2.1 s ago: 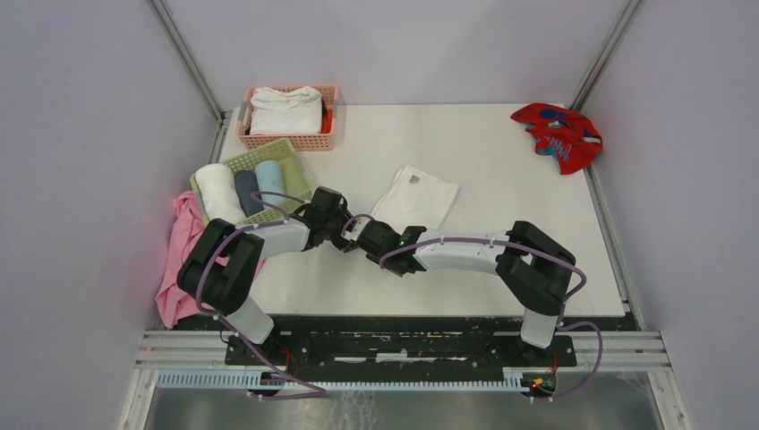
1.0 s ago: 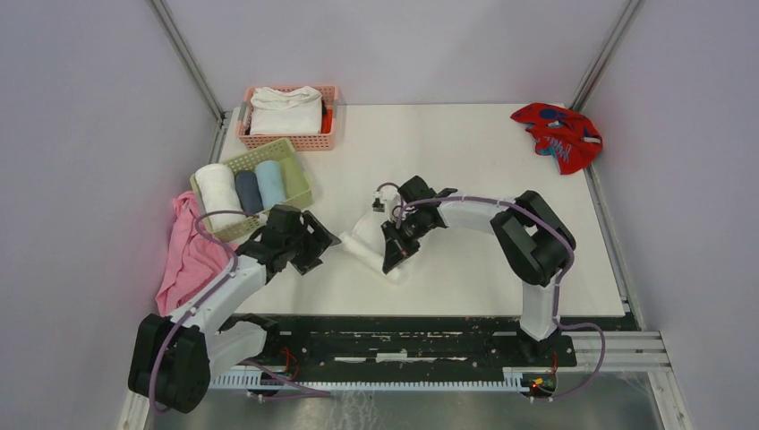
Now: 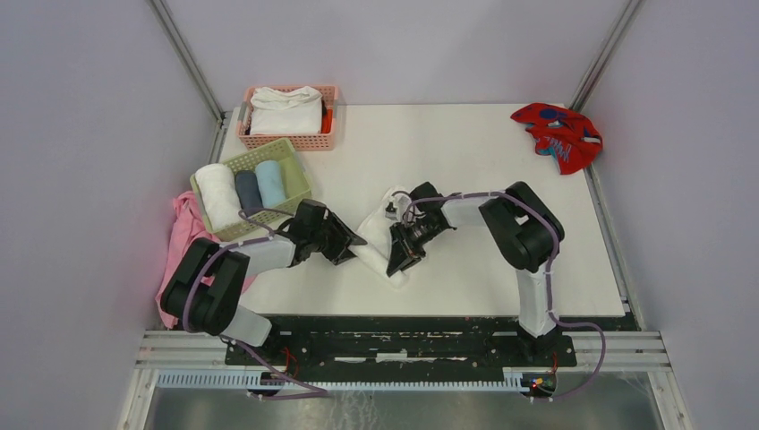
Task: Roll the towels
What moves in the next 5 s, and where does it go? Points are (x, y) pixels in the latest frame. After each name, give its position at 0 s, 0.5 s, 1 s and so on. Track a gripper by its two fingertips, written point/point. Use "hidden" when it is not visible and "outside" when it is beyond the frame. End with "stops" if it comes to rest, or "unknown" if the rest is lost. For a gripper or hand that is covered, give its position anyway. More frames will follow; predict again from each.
robot's left gripper: (355, 253)/(364, 242) (357, 251)/(365, 242) (357, 251)/(365, 242) (353, 252)/(364, 239) (331, 249)/(348, 231) (340, 263)/(356, 246) (352, 256)/(366, 239) (355, 253)/(366, 240) stops
robot's right gripper: (389, 272)/(391, 273) (385, 259)/(395, 248) (386, 276)/(393, 260) (387, 270)/(389, 266) (379, 277)/(380, 276) (385, 275)/(386, 275) (387, 275)/(387, 276) (388, 275)/(389, 276) (392, 262)/(401, 254) (382, 277)/(390, 261) (388, 273)/(393, 263)

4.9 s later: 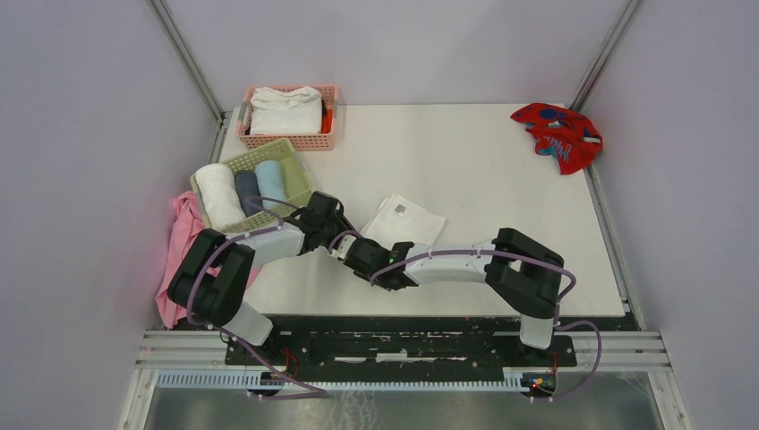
small white towel: (395, 234) (384, 245) (384, 246) (387, 245) (389, 243) (389, 240) (388, 238) (377, 246) stops
robot's left gripper: (358, 252)/(366, 243) (338, 256)/(353, 240) (334, 258)/(350, 241) (352, 257)/(366, 243) (355, 255)/(366, 243) (355, 255)/(366, 243) (352, 253)/(364, 240) (324, 252)/(340, 234) (334, 260)/(350, 242) (342, 261)/(354, 247) (349, 250)/(359, 241)
robot's right gripper: (387, 275)/(392, 263) (379, 274)/(382, 269) (380, 276)/(381, 276) (386, 273)/(389, 275) (394, 261)/(405, 254) (389, 275)/(398, 259) (395, 264)/(397, 258) (381, 265)/(382, 263) (373, 276)/(374, 277) (375, 273)/(379, 273) (386, 259)/(398, 247)

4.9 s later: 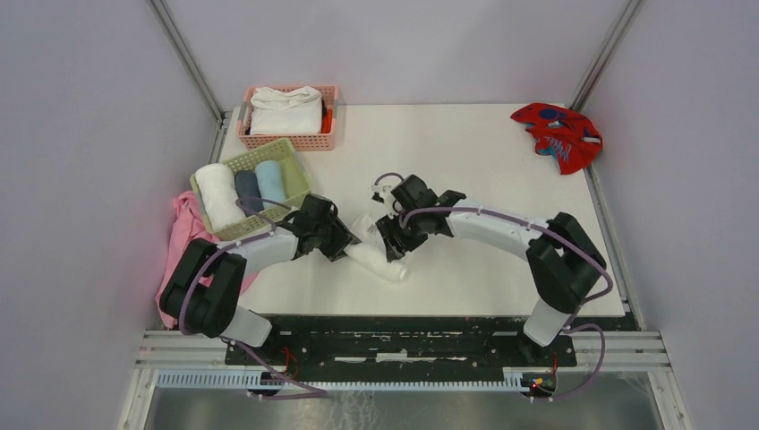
small white towel: (376, 251) (379, 246) (378, 244) (373, 244) (373, 247) (378, 245) (378, 244) (375, 242) (368, 240) (361, 240) (360, 238)
robot's left gripper: (349, 251)/(358, 242) (351, 247)/(362, 238) (348, 243)/(365, 230) (325, 231)/(343, 213) (345, 252)/(361, 233) (353, 248)/(364, 232) (351, 248)/(363, 231) (352, 246)/(364, 228) (343, 246)/(358, 226) (350, 250)/(362, 232) (355, 247)/(366, 232)
robot's right gripper: (388, 258)/(400, 249) (380, 271)/(388, 254) (385, 268)/(390, 258) (380, 264)/(385, 258) (378, 266)/(381, 265) (386, 260)/(396, 255) (384, 271)/(394, 252) (391, 265)/(397, 252) (381, 259)/(387, 253) (362, 265)/(367, 263) (360, 262)/(366, 261)

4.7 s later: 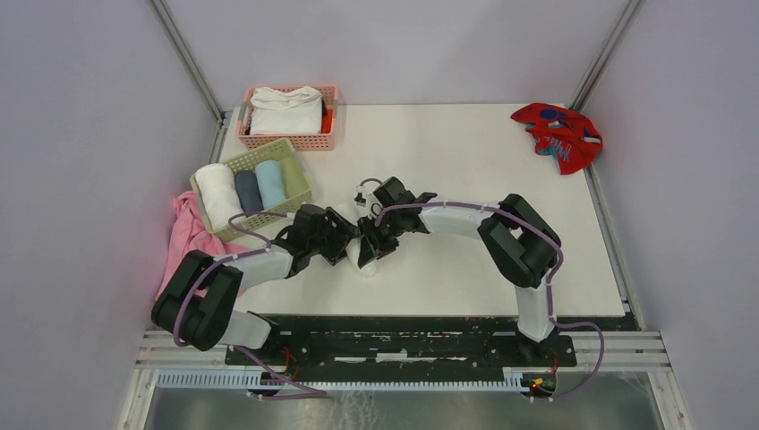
small white towel: (358, 240) (361, 237) (352, 218) (316, 177) (288, 156) (286, 170) stops
robot's left gripper: (352, 250)/(365, 232) (359, 244)/(366, 234) (350, 232)/(358, 223) (314, 182)/(321, 172) (291, 163)/(295, 153) (285, 180)/(290, 170) (284, 184)/(292, 176) (283, 186)/(294, 178) (276, 189)/(296, 176) (266, 178)/(290, 162) (235, 171)/(268, 154)
robot's right gripper: (361, 264)/(366, 262) (360, 261)/(368, 260) (386, 255)/(403, 247) (411, 255)/(437, 243) (415, 254)/(440, 241) (415, 254)/(440, 241) (415, 255)/(440, 242) (414, 256)/(439, 243) (415, 256)/(439, 243) (418, 244)/(444, 230) (453, 187)/(489, 179)

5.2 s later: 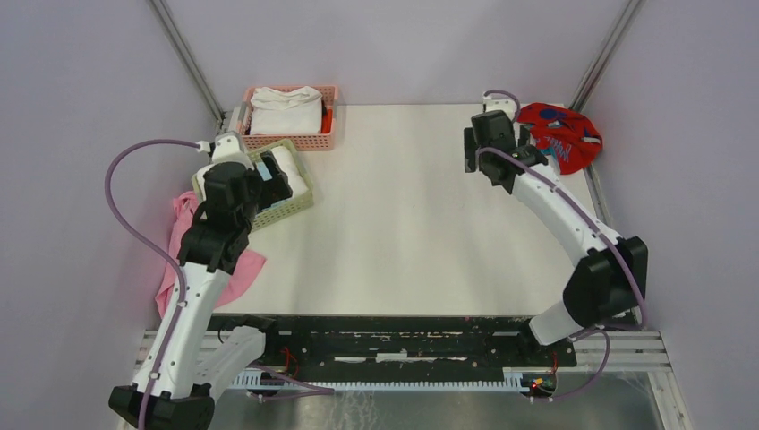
red towel with blue pattern: (560, 135) (560, 135) (560, 135) (549, 140) (435, 184) (396, 208) (396, 208) (399, 206) (419, 215) (416, 229) (416, 230)
robot's left gripper: (247, 186)/(282, 174) (251, 194)/(286, 183) (253, 193)/(288, 184) (268, 191)/(302, 184) (300, 195)/(329, 191) (323, 225)/(347, 217) (365, 221)/(392, 218) (367, 218)/(391, 214) (370, 225)/(390, 216) (350, 236)/(375, 227) (378, 230)/(393, 229)
robot's right gripper: (481, 160)/(516, 160) (549, 160)/(575, 162) (558, 159)/(564, 159) (512, 161)/(512, 161) (409, 152)/(410, 151) (415, 190)/(430, 180) (415, 196)/(430, 189) (436, 199)/(436, 199) (488, 236)/(490, 236) (494, 245)/(507, 248) (473, 237)/(488, 239)

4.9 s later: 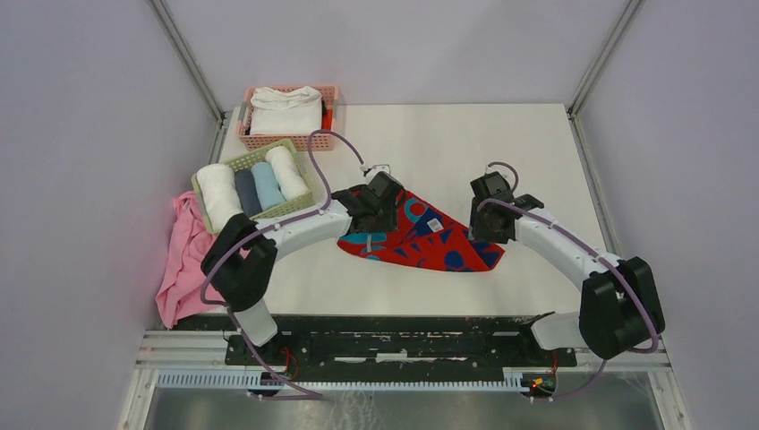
red towel with blue pattern: (416, 230) (416, 230) (416, 230) (415, 229) (413, 213) (423, 212) (428, 226) (426, 235) stops
robot's left gripper: (378, 225)/(393, 225) (377, 233)/(389, 233) (378, 230)/(388, 230) (374, 219)/(374, 219) (340, 190)/(340, 190) (344, 159)/(344, 159) (337, 231)/(337, 231) (337, 221)/(337, 221) (337, 218)/(337, 218) (334, 220)/(334, 220) (333, 225)/(333, 225)
robot's right gripper: (474, 237)/(489, 238) (467, 239)/(481, 240) (454, 227)/(468, 227) (452, 231)/(457, 231) (466, 212)/(466, 212) (492, 172)/(493, 172) (505, 232)/(508, 232) (479, 215)/(496, 219) (469, 225)/(486, 226) (484, 246)/(492, 247) (478, 243)/(490, 246)

